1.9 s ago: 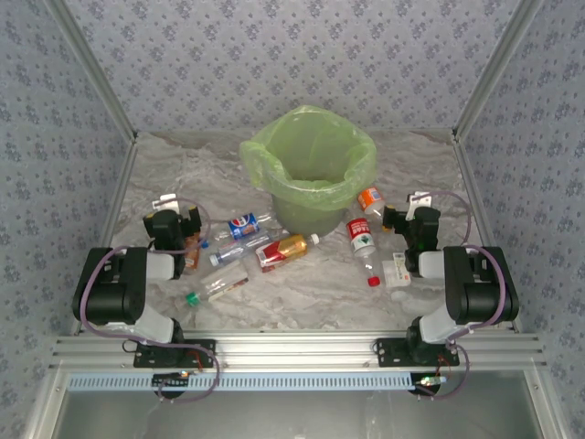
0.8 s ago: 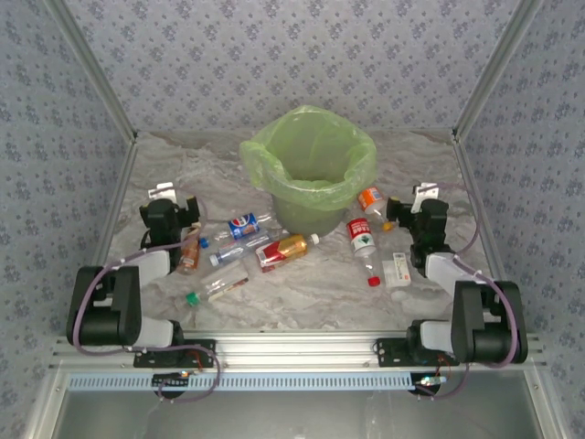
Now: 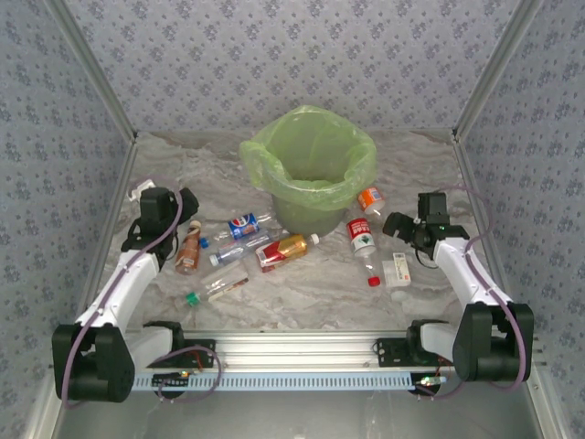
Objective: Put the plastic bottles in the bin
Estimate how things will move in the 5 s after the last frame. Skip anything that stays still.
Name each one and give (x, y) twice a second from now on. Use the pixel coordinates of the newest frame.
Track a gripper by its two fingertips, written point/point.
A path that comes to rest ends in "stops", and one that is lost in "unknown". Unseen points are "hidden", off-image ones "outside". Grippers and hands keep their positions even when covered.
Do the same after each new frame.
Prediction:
clear bottle with white label: (395, 267) (390, 268) (388, 267) (394, 269) (400, 242) (389, 177) (354, 129) (322, 132) (310, 160) (305, 177) hidden
robot's left gripper: (158, 215)/(185, 196) (161, 217)/(187, 198) (161, 217)/(187, 198) (162, 219)/(188, 200) (162, 220)/(188, 200) (163, 217)/(188, 198) (166, 217)/(191, 197) (167, 218)/(191, 199) (169, 223)/(194, 203) (163, 240)/(190, 219) (169, 264)/(196, 244)
robot's right gripper: (391, 226)/(420, 240) (379, 249)/(409, 260) (379, 258)/(405, 266) (390, 257)/(404, 263) (403, 233)/(416, 240) (388, 157)/(403, 161) (336, 97)/(350, 95) (306, 118)/(319, 114) (295, 136)/(314, 130) (298, 135)/(329, 126) (329, 142)/(365, 135)

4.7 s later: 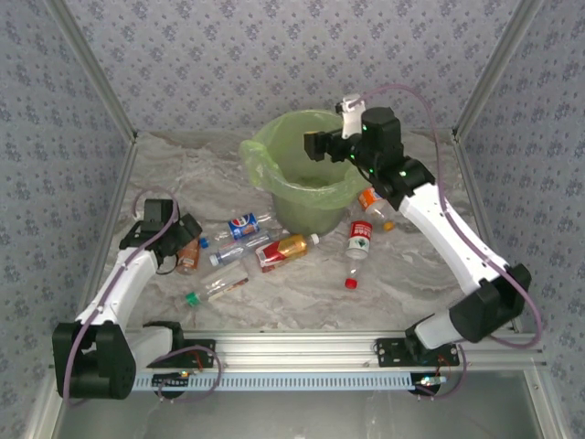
brown coffee bottle: (189, 249) (189, 249) (188, 247) (185, 243) (209, 212) (240, 174) (271, 136) (288, 145) (305, 154) (322, 163) (314, 179)
robot's left gripper: (164, 248)/(190, 228) (175, 269)/(201, 249) (181, 272)/(205, 256) (184, 263)/(201, 254) (181, 243)/(196, 234) (199, 190)/(216, 184) (255, 155)/(273, 161) (291, 150)/(302, 164) (300, 160)/(307, 174) (296, 161)/(305, 179) (299, 134)/(317, 160)
robot's right gripper: (308, 134)/(342, 125) (338, 143)/(374, 138) (342, 141)/(378, 138) (343, 147)/(379, 145) (352, 160)/(388, 161) (358, 160)/(393, 166) (363, 156)/(398, 163) (373, 161)/(409, 170) (380, 166)/(416, 176) (384, 167)/(420, 177) (389, 170)/(424, 182)

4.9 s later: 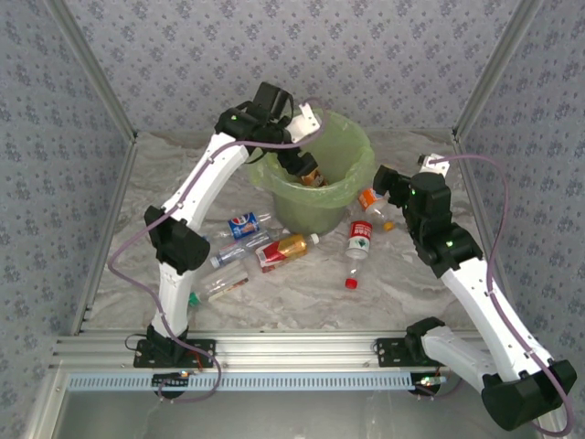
bottle with orange label and cap: (370, 199) (370, 199) (370, 199) (370, 199) (370, 199) (370, 199) (375, 198) (378, 196) (380, 200) (388, 205) (396, 207)
robot's left gripper: (298, 140)/(313, 165) (296, 124)/(318, 148) (269, 129)/(297, 147) (240, 141)/(273, 150) (207, 157)/(241, 154) (192, 168)/(225, 159) (191, 170)/(224, 161) (191, 171)/(224, 162) (188, 175)/(221, 165) (182, 179)/(214, 166) (183, 181)/(213, 168)
robot's right gripper: (387, 169)/(423, 181) (393, 174)/(427, 187) (398, 190)/(431, 204) (383, 201)/(413, 209) (365, 196)/(392, 200) (354, 187)/(380, 190) (360, 188)/(386, 192) (365, 188)/(390, 192) (369, 190)/(389, 193) (380, 190)/(400, 195) (392, 185)/(413, 193)

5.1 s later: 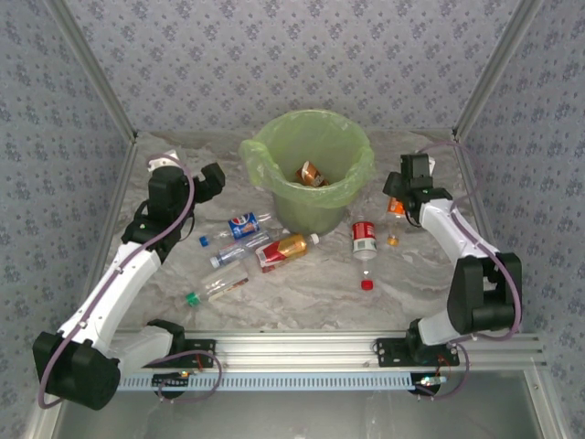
bottle with orange label and cap: (398, 207) (394, 176) (391, 145) (372, 120) (338, 112) (330, 128) (332, 148) (328, 164) (324, 172) (321, 171) (319, 170)
robot's left gripper: (184, 182)/(214, 168) (185, 181)/(215, 168) (187, 181)/(217, 168) (189, 183)/(218, 170) (191, 184)/(220, 172) (190, 187)/(219, 175) (189, 187)/(219, 175) (190, 189)/(220, 177) (189, 191)/(219, 179) (183, 206)/(213, 191) (188, 240)/(217, 225)
robot's right gripper: (394, 183)/(415, 191) (398, 167)/(420, 176) (391, 144)/(415, 149) (351, 101)/(376, 98) (316, 94)/(338, 89) (309, 119)/(329, 113) (312, 134)/(332, 129) (310, 138)/(337, 131) (302, 138)/(333, 129) (316, 143)/(351, 132) (335, 166)/(370, 158)

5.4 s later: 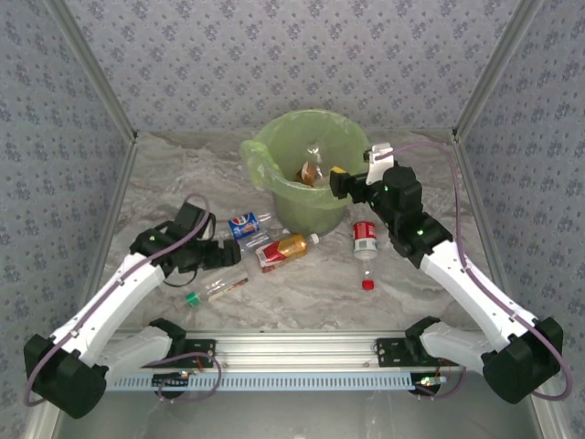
clear bottle with green neck band: (219, 283) (218, 283) (219, 281) (222, 276) (229, 265) (231, 249) (230, 220) (234, 180) (248, 142) (270, 115) (291, 94)
clear bluish bottle with white cap: (245, 248) (245, 247) (243, 242) (242, 238) stops
robot's left gripper: (200, 261)/(233, 255) (207, 280)/(241, 281) (202, 281)/(235, 286) (211, 274)/(231, 275) (225, 261)/(242, 261) (227, 246)/(242, 246) (223, 216)/(239, 215) (227, 170)/(245, 173) (240, 135)/(258, 139) (267, 104)/(282, 108) (286, 83)/(302, 86)
robot's right gripper: (336, 168)/(371, 161) (341, 166)/(376, 161) (344, 166)/(380, 162) (346, 166)/(381, 163) (346, 167)/(381, 165) (346, 167)/(381, 165) (336, 171)/(370, 164) (329, 179)/(361, 166) (333, 183)/(366, 168) (336, 184)/(369, 168) (338, 185)/(371, 170)

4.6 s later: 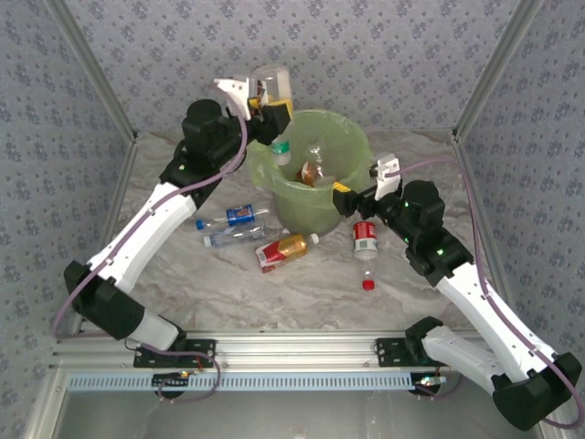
clear bottle with green neck band: (275, 110) (292, 93) (299, 92) (300, 116) (293, 159) (288, 171) stops
robot's left gripper: (272, 99)/(287, 103) (287, 81)/(303, 84) (294, 81)/(310, 86) (299, 105)/(314, 111) (291, 106)/(320, 118) (278, 112)/(309, 122) (256, 116)/(289, 123) (207, 153)/(242, 149) (181, 173)/(214, 160) (175, 182)/(205, 166) (173, 187)/(203, 169)
robot's right gripper: (336, 184)/(369, 168) (338, 186)/(371, 171) (341, 188)/(375, 173) (344, 188)/(378, 174) (344, 188)/(379, 174) (348, 185)/(384, 175) (372, 183)/(409, 183) (389, 210)/(422, 220) (380, 235)/(410, 247) (359, 237)/(387, 246) (352, 239)/(377, 245)

